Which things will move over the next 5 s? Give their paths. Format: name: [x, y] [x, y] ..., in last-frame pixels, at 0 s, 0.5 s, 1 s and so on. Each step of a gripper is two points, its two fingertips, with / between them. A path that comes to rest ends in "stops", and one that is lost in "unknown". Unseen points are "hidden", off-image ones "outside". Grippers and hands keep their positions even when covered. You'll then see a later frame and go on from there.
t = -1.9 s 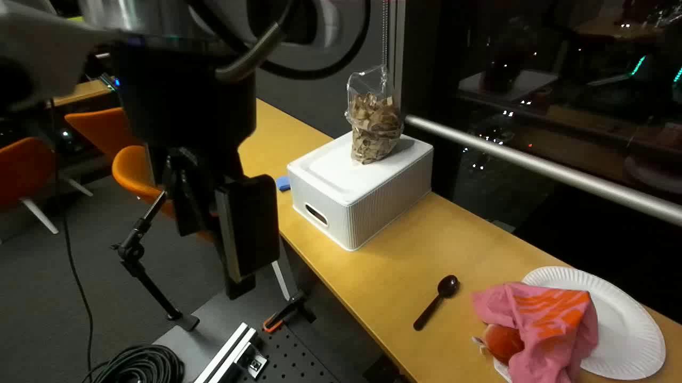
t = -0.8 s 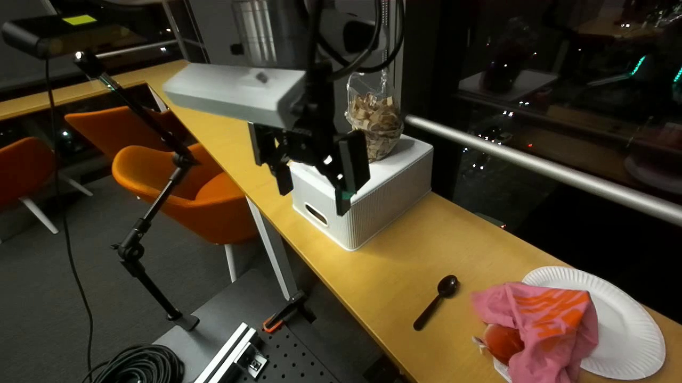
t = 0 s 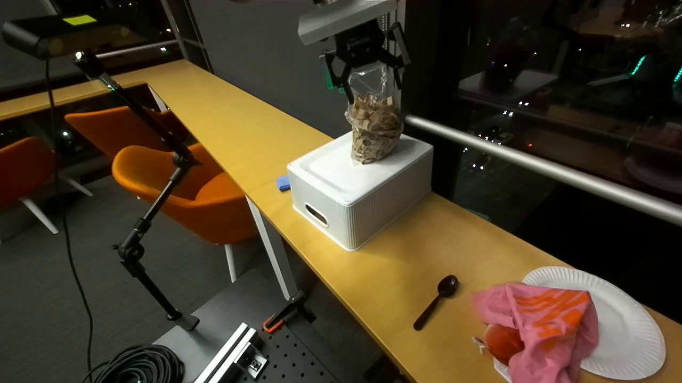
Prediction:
clear plastic bag of rubber bands: [374, 119] [374, 121] [374, 120] [374, 120] [374, 120] [378, 122] [383, 126] [376, 131] [356, 136] [336, 141] [322, 145]
gripper: [399, 88]/[356, 101] [385, 96]/[349, 108] [365, 90]/[332, 102] [364, 96]/[338, 106] [358, 101]/[350, 104] [363, 104]/[363, 104] [364, 109]/[363, 109] [353, 108]/[353, 108] [337, 105]/[336, 105] [316, 108]/[315, 108] [304, 107]/[304, 107]

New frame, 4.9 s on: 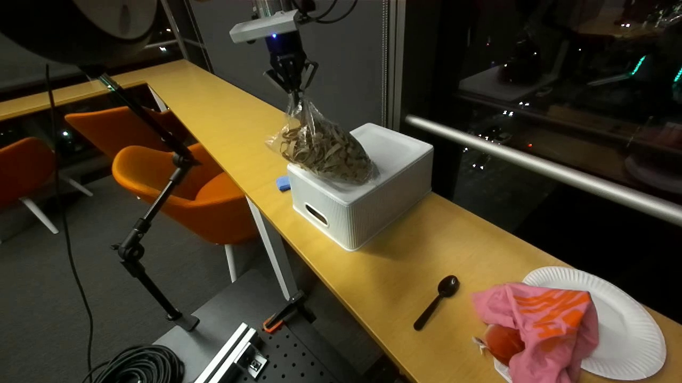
clear plastic bag of rubber bands: [322, 145] [324, 148] [325, 149] [317, 140] [308, 131] [305, 127] [312, 128] [325, 137] [332, 151] stops
gripper: [303, 107]/[302, 107] [319, 115]/[319, 115] [324, 117]/[324, 117] [302, 99]/[302, 99] [294, 89]/[294, 89] [289, 86]/[289, 86] [305, 89]/[304, 89] [336, 104]/[336, 104] [344, 129]/[344, 129] [348, 134]/[339, 133] [360, 113]/[333, 110]

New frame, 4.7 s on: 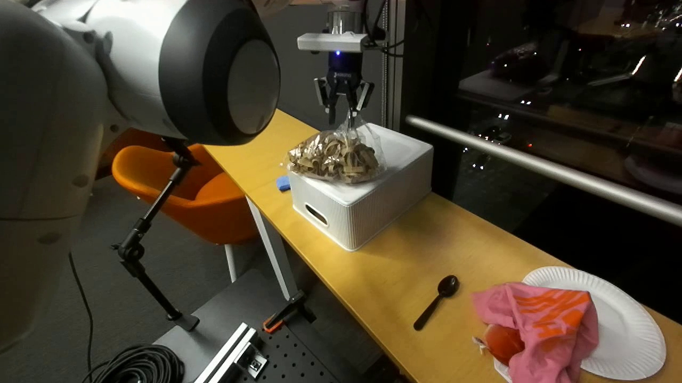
gripper: [352, 126]/[335, 124] [372, 98]/[337, 97] [409, 93]/[369, 90] [442, 116]/[397, 102] [435, 157]/[397, 135] [426, 180]/[392, 157] [418, 192]/[387, 171] [406, 179]/[376, 160] [399, 174]/[371, 152] [392, 179]/[368, 154] [385, 170]/[362, 144]

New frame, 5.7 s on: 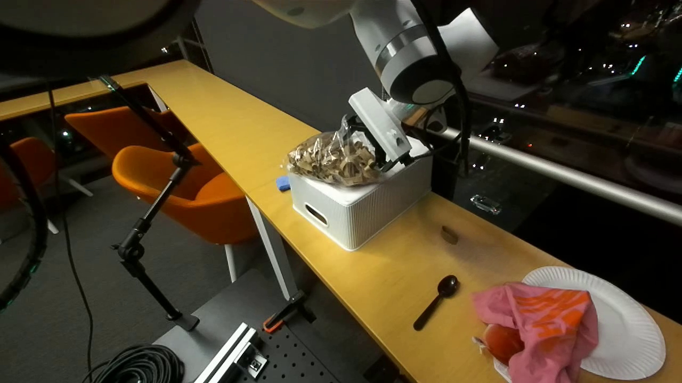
tan rubber band: [372, 176] [366, 179] [368, 181] [371, 184] [381, 201] [396, 237] [388, 236] stops
gripper: [368, 170]/[346, 141] [358, 170]/[347, 155] [353, 170]/[353, 169] [359, 175]/[349, 164] [389, 181]/[362, 158] [414, 174]/[382, 151] [405, 175]/[390, 164] [388, 174]/[387, 174] [374, 165]/[374, 165] [364, 161]/[363, 161] [352, 167]/[351, 167]

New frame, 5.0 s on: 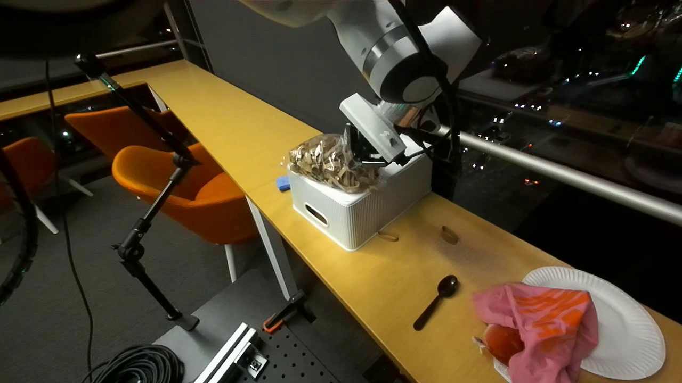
tan rubber band: hidden hidden hidden hidden hidden hidden hidden [380, 185] [402, 205] [423, 226] [424, 252]
small tangle of tan rubber bands: hidden hidden hidden hidden hidden hidden hidden [380, 181] [402, 201] [422, 222] [423, 243]
gripper: [352, 167]/[351, 167] [351, 166]/[350, 165] [351, 166]/[334, 154] [352, 172]/[334, 159] [347, 168]/[341, 164] [349, 164]/[348, 163] [366, 164]/[365, 163] [389, 179]/[388, 178] [413, 193]/[411, 192] [430, 222]/[429, 221] [428, 235]/[424, 233]

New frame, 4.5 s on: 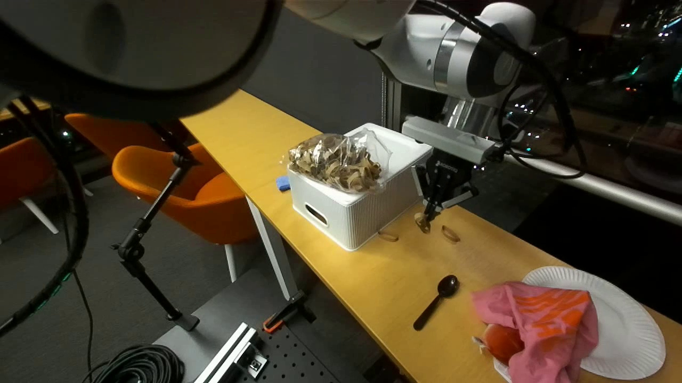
tan rubber band: [423, 224] [424, 251] [425, 277] stops
small tangle of tan rubber bands: [422, 220] [423, 242] [423, 263] [415, 257] stops
gripper: [429, 220]/[428, 219] [428, 234]/[425, 233] [440, 234]/[418, 222] [445, 217]/[411, 199] [415, 192]/[400, 183] [391, 181]/[391, 181] [380, 171]/[380, 171] [374, 176]/[374, 175] [375, 185]/[374, 185] [368, 173]/[368, 173] [362, 170]/[361, 170]

